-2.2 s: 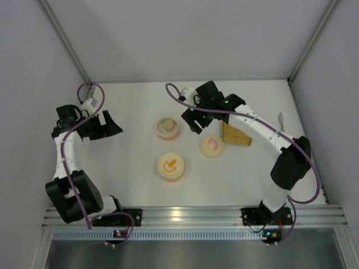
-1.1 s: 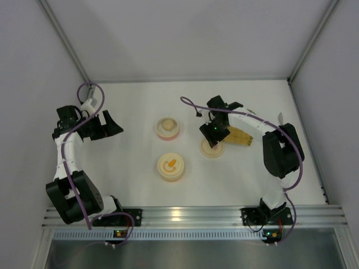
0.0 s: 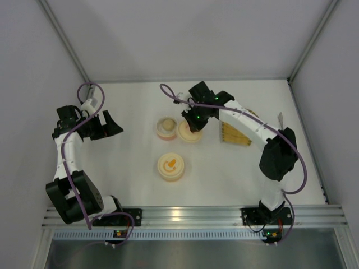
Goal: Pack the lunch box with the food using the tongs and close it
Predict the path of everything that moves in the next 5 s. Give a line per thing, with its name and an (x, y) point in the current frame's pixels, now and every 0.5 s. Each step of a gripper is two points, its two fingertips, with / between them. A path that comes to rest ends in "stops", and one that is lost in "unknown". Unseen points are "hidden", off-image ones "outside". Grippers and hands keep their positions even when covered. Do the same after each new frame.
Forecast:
cream lid with pink handle: (190, 131) (169, 117) (168, 123) stops
robot's left gripper: (109, 133)/(122, 129) (111, 136)/(124, 131) (111, 136)/(124, 131) (111, 136)/(124, 131) (110, 136)/(124, 132) (111, 130)/(124, 127) (149, 111)/(158, 123) (160, 113)/(163, 125) (165, 112)/(166, 124) (169, 113)/(169, 123) (167, 118)/(167, 125)
robot's right gripper: (192, 131)/(192, 130) (171, 116)/(171, 116) (170, 122)/(170, 121) (168, 123)/(169, 120) (163, 125)/(168, 117) (163, 120)/(173, 104) (211, 123)/(224, 111) (236, 130)/(251, 120) (235, 132)/(250, 123) stops

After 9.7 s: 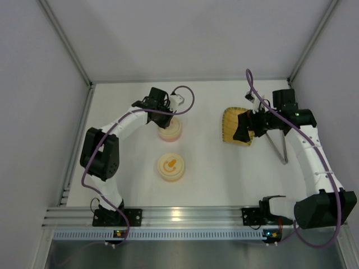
robot's left gripper: (168, 125)/(169, 125) (168, 127)/(171, 131) (170, 125)/(175, 132) (171, 124)/(171, 125) (172, 127)/(172, 128) (170, 126)/(174, 130) (165, 115)/(178, 125) (165, 122)/(177, 132) (167, 122)/(178, 131) stops

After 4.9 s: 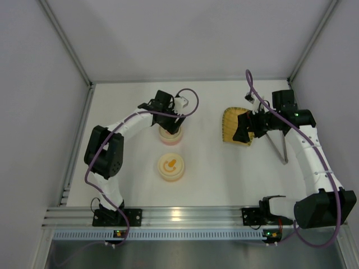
cream lid with pink handle: (171, 130) (166, 132) (150, 143) (137, 160) (135, 173) (140, 174) (146, 169) (151, 165) stops
round pink lunch box: (171, 134) (167, 136) (151, 146) (138, 163) (136, 175) (141, 177) (147, 172) (153, 169) stops
round yellow lunch box with orange-handled lid: (171, 167) (171, 167) (171, 167) (171, 167) (171, 167) (172, 167) (176, 166) (179, 165) stops
robot's left gripper: (168, 124)/(177, 132) (163, 126)/(172, 134) (146, 135)/(155, 144) (135, 152)/(142, 163) (137, 164)/(140, 175) (145, 166)/(148, 176) (156, 159)/(160, 169) (156, 155)/(161, 169) (153, 152)/(154, 154) (150, 162)/(150, 162) (148, 171)/(148, 172)

